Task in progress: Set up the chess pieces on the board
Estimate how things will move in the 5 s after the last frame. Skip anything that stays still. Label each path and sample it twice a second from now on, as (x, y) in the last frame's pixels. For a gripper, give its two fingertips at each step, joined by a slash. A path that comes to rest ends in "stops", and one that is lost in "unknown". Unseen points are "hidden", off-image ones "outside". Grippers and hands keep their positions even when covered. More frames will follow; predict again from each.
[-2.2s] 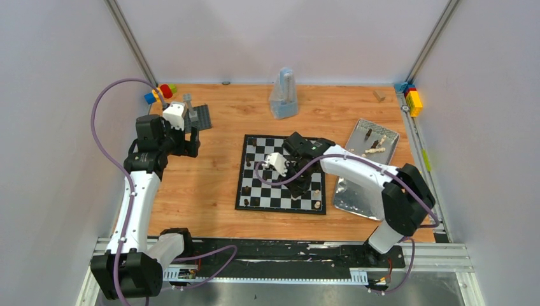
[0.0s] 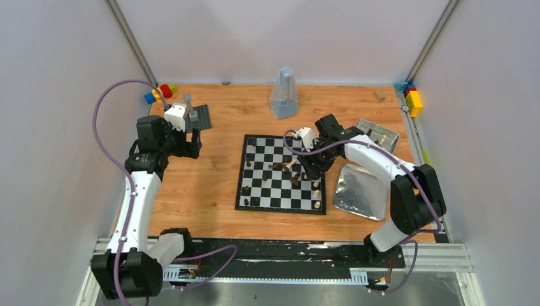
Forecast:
robot's right gripper: (308, 179)/(316, 169) (294, 160)/(302, 151) (291, 175)/(296, 168) (295, 174)/(298, 169) (295, 174)/(300, 167) (291, 164)/(296, 157) (291, 162)/(299, 155) (290, 162)/(298, 156) (289, 162)/(297, 157) (292, 166)/(298, 161) (292, 168)/(298, 162)

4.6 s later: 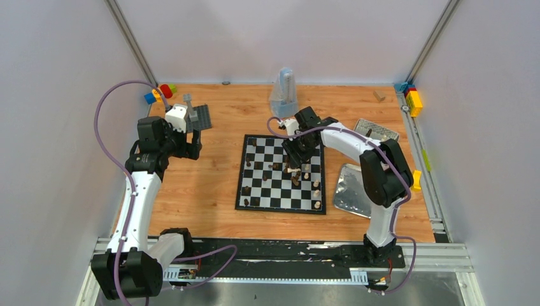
light wooden chess piece: (293, 170) (294, 171) (294, 171) (292, 167) (290, 163) (285, 160) (279, 159) (276, 158) stops
robot's left gripper: (177, 140)/(200, 145) (177, 140)/(200, 145) (177, 140)/(200, 145) (177, 140)/(200, 145) (185, 141)/(206, 147) (230, 138)/(243, 149) (268, 148)/(272, 154) (273, 152)/(276, 156) stops
robot's right gripper: (292, 167)/(298, 162) (292, 168)/(298, 162) (293, 170)/(297, 164) (293, 172)/(296, 168) (292, 164)/(293, 162) (285, 163)/(286, 161) (278, 164)/(279, 161) (278, 160)/(278, 157) (277, 158)/(278, 156) (278, 159)/(279, 157) (285, 151)/(290, 142)

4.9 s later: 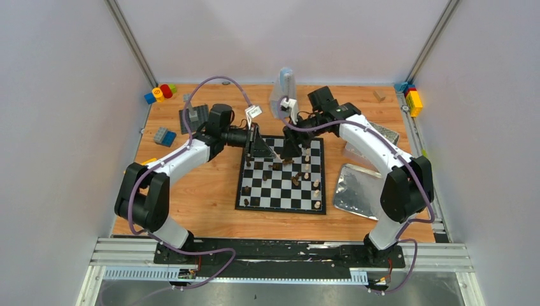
light wooden chess piece: (277, 156) (275, 148) (274, 144) (273, 143) (273, 144) (284, 145) (302, 147) (315, 150) (319, 155) (314, 160) (314, 163)
robot's left gripper: (275, 154)/(275, 156) (271, 146)/(272, 147) (271, 141)/(271, 143) (271, 142)/(271, 144) (272, 144)/(272, 146) (272, 147)/(273, 149) (265, 136)/(273, 148) (236, 121)/(252, 134) (224, 129)/(242, 142) stops
robot's right gripper: (281, 156)/(286, 147) (284, 143)/(286, 138) (279, 147)/(279, 144) (278, 146)/(278, 145) (278, 146)/(278, 145) (282, 144)/(282, 143) (302, 142)/(303, 141) (321, 148)/(323, 145) (324, 154)/(326, 152) (318, 160)/(319, 157) (318, 162)/(319, 159)

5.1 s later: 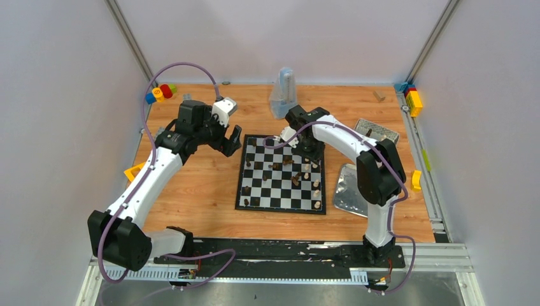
robot's left gripper: (222, 131)/(240, 145) (222, 132)/(240, 145) (222, 132)/(240, 146) (222, 132)/(240, 145) (221, 132)/(239, 145) (214, 131)/(233, 143) (210, 130)/(230, 141) (210, 129)/(230, 141) (205, 128)/(225, 138) stops
robot's right gripper: (318, 163)/(319, 160) (318, 164)/(320, 161) (319, 165)/(320, 162) (319, 166)/(320, 162) (308, 163)/(313, 152) (287, 152)/(292, 145) (283, 156)/(286, 152) (282, 160)/(285, 155) (276, 166)/(279, 161) stops

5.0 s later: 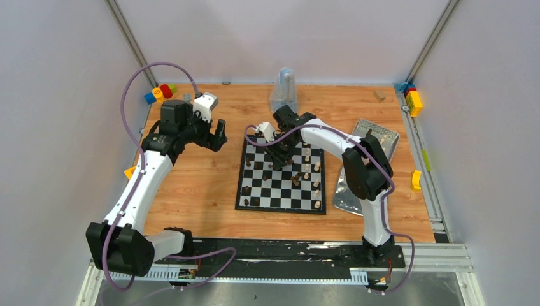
dark brown chess piece: (278, 167) (278, 166) (278, 160) (278, 150) (278, 149) (278, 149) (278, 149) (275, 150) hidden hidden (257, 156)
robot's left gripper: (206, 128)/(226, 138) (206, 128)/(226, 139) (223, 135)/(238, 146) (256, 139)/(264, 150) (270, 145)/(277, 153) (272, 145)/(279, 151) (275, 147)/(279, 150) (277, 148)/(278, 149) (267, 146)/(268, 147) (259, 152)/(260, 153) (256, 157)/(257, 158)
robot's right gripper: (276, 168)/(279, 164) (276, 165)/(277, 164) (278, 161)/(279, 160) (279, 146)/(280, 145) (282, 143)/(283, 142) (282, 143)/(283, 142) (282, 143)/(283, 142) (283, 143)/(284, 142) (300, 140)/(301, 139) (306, 143)/(308, 142) (310, 143)/(311, 142)

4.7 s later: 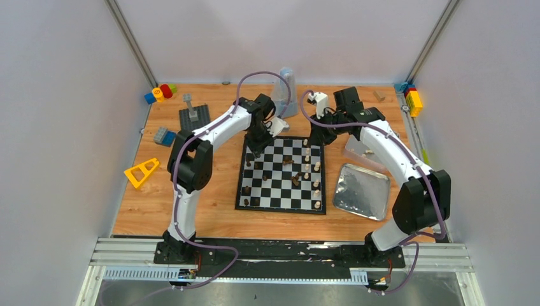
robot's left gripper: (257, 156)/(258, 157) (257, 157)/(258, 158) (258, 157)/(259, 158) (257, 154)/(261, 159) (256, 154)/(262, 162) (255, 163)/(260, 170) (257, 165)/(259, 167) (259, 165)/(260, 167) (259, 164)/(261, 166) (257, 158)/(263, 166) (244, 140)/(253, 152)
robot's right gripper: (309, 143)/(310, 142) (310, 144)/(311, 143) (310, 144)/(311, 143) (310, 145)/(312, 144) (310, 145)/(312, 144) (310, 145)/(311, 144) (310, 145)/(311, 144) (310, 145)/(311, 144) (309, 146)/(310, 145) (307, 148)/(308, 147) (295, 151)/(296, 150)

